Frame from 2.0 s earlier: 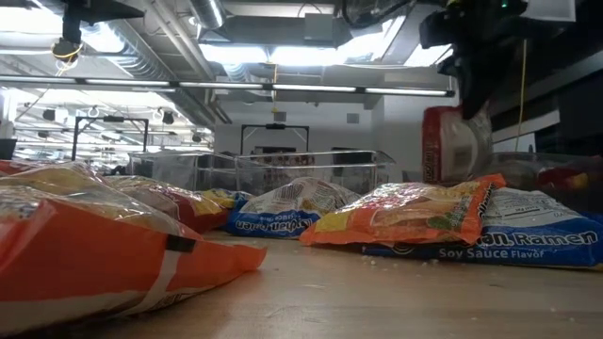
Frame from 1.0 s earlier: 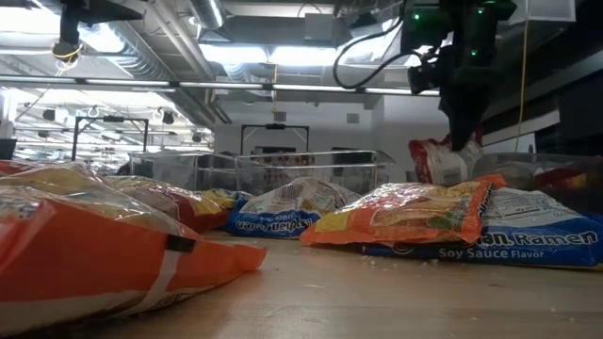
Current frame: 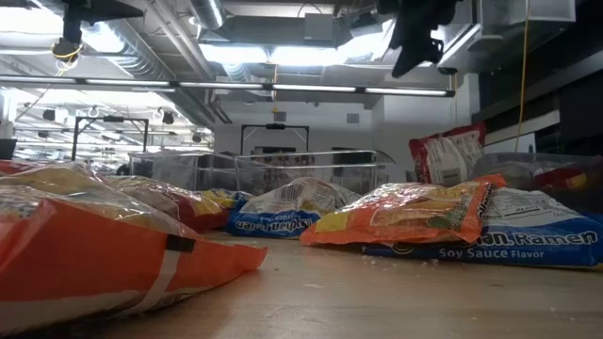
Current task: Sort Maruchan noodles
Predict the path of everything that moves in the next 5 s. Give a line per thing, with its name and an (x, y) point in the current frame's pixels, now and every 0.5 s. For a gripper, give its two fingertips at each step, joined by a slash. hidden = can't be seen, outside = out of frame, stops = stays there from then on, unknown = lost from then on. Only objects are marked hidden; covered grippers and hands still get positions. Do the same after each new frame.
orange ramen packet: (407, 213) (407, 213) (407, 213) (409, 211) (407, 199) (383, 141) (313, 99) (322, 130) (334, 158) (354, 176) (347, 190)
robot's right gripper: (391, 51)/(395, 77) (396, 138)/(398, 156) (423, 187)/(422, 199) (449, 209)/(445, 219) (441, 193)/(440, 194) (391, 92)/(391, 92) (320, 66)/(320, 66) (333, 109)/(333, 109) (337, 138)/(337, 138) (355, 154)/(357, 156) (363, 129)/(369, 131)

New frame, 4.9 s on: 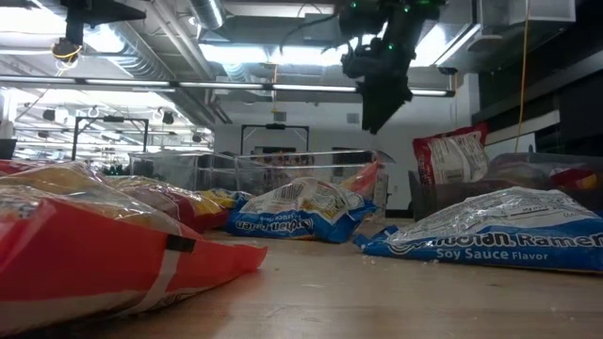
orange ramen packet: (347, 190) (347, 190) (347, 190) (344, 194) (342, 197) (339, 201) (333, 201) (326, 202) (320, 203) stops
blue ramen packet: (300, 209) (300, 209) (300, 209) (300, 209) (300, 209) (300, 209) (299, 209) (297, 209) (295, 208) (287, 196) (262, 143)
robot's right gripper: (363, 129)/(371, 132) (366, 141)/(370, 142) (364, 154)/(368, 155) (363, 171)/(366, 172) (359, 181)/(363, 182) (358, 83)/(360, 93) (412, 135)/(396, 142) (373, 228)/(366, 215) (354, 229)/(350, 222) (358, 225)/(358, 225) (290, 102)/(290, 102)

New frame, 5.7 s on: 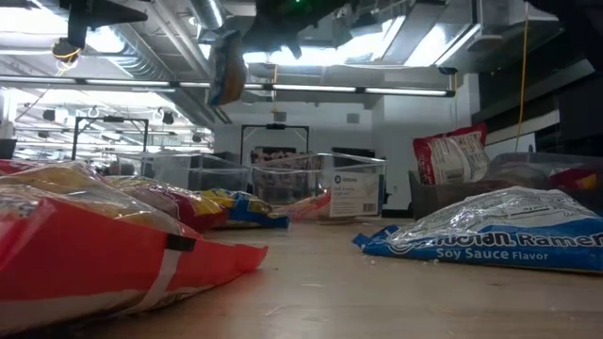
blue ramen packet: (227, 69) (214, 134) (207, 169) (191, 186) stops
blue ramen packet: (236, 208) (236, 208) (236, 208) (236, 208) (236, 208) (237, 209) (238, 210) (235, 192) (232, 149) (225, 119) (207, 142)
robot's left gripper: (149, 18)/(152, 2) (148, 19)/(152, 3) (148, 20)/(152, 4) (148, 19)/(152, 4) (148, 20)/(152, 5) (147, 29)/(151, 14) (147, 30)/(151, 15) stops
robot's right gripper: (238, 52)/(238, 52) (217, 122)/(217, 122) (214, 119)/(226, 125) (214, 107)/(229, 115) (232, 126)/(232, 130) (208, 210)/(195, 192) (214, 228)/(209, 210) (220, 228)/(220, 225) (201, 135)/(201, 135) (211, 71)/(211, 71) (194, 98)/(194, 98)

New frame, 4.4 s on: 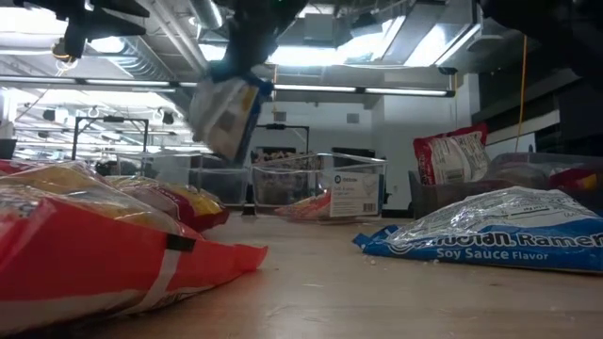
blue ramen packet: (229, 115) (211, 137) (201, 161) (189, 169) (180, 169) (177, 172) (174, 175) stops
dark red ramen packet: (158, 204) (158, 204) (158, 204) (158, 204) (158, 204) (158, 204) (158, 204) (158, 204) (157, 204) (154, 204) (145, 206)
robot's left gripper: (147, 32)/(151, 17) (146, 33)/(150, 18) (144, 35)/(150, 21) (145, 34)/(150, 20) (145, 34)/(150, 20) (145, 34)/(150, 20) (144, 36)/(149, 22) (145, 36)/(150, 22) (145, 38)/(150, 24) (144, 41)/(149, 28) (144, 43)/(148, 30)
robot's right gripper: (215, 79)/(215, 79) (195, 80)/(195, 80) (194, 136)/(195, 136) (173, 129)/(179, 129) (174, 96)/(184, 94) (178, 151)/(182, 149) (175, 144)/(179, 144) (196, 85)/(201, 94) (214, 147)/(218, 164) (181, 211)/(198, 209) (174, 243)/(188, 239)

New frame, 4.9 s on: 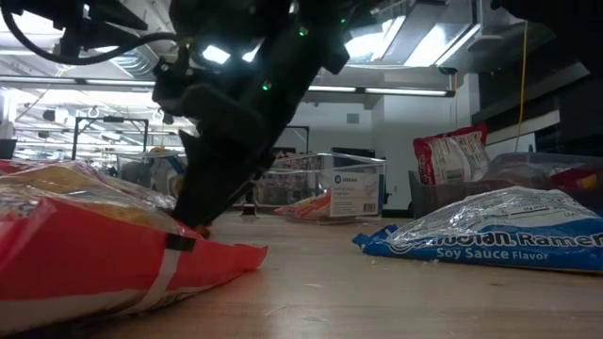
dark red ramen packet: (145, 206) (144, 205) (234, 157) (347, 98) (456, 76) (486, 137) (497, 152) (502, 152) (505, 152) (509, 152) (514, 152)
blue soy sauce ramen packet: (496, 231) (496, 231) (496, 231) (496, 231) (496, 231) (496, 231) (496, 231) (496, 231) (496, 231) (496, 231) (507, 223)
robot's right gripper: (173, 241)/(189, 236) (187, 242)/(188, 242) (239, 156)/(239, 157) (366, 70)/(366, 70) (499, 32)/(499, 32) (524, 118)/(524, 118) (550, 147)/(563, 148) (458, 38)/(474, 66) (405, 171)/(422, 175) (403, 224)/(420, 222) (437, 248)/(446, 246)

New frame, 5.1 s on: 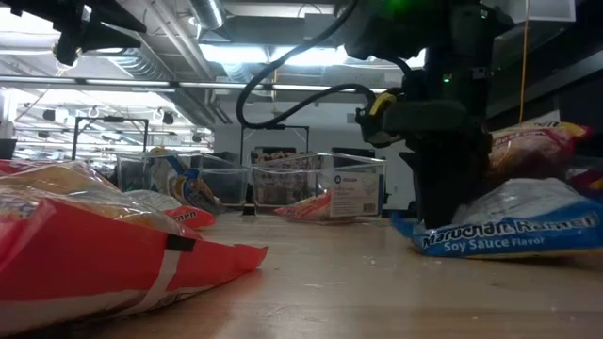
blue soy sauce ramen packet: (509, 221) (432, 179) (287, 97) (231, 79) (207, 122) (216, 169) (218, 185) (218, 185) (224, 187) stops
clear plastic bin with white label: (318, 187) (318, 187) (318, 187) (318, 187) (318, 187) (319, 187) (319, 187) (319, 187) (333, 187) stops
clear plastic bin: (183, 182) (183, 182) (183, 182) (183, 182) (183, 182) (187, 183) (187, 183) (187, 183) (197, 181) stops
robot's right gripper: (439, 248)/(443, 247) (367, 188)/(367, 189) (252, 70)/(252, 70) (222, 66)/(222, 66) (208, 105)/(208, 105) (212, 139)/(214, 142) (185, 95)/(192, 111) (180, 154)/(186, 157) (179, 175)/(184, 177) (200, 88)/(203, 92) (99, 46)/(115, 62)

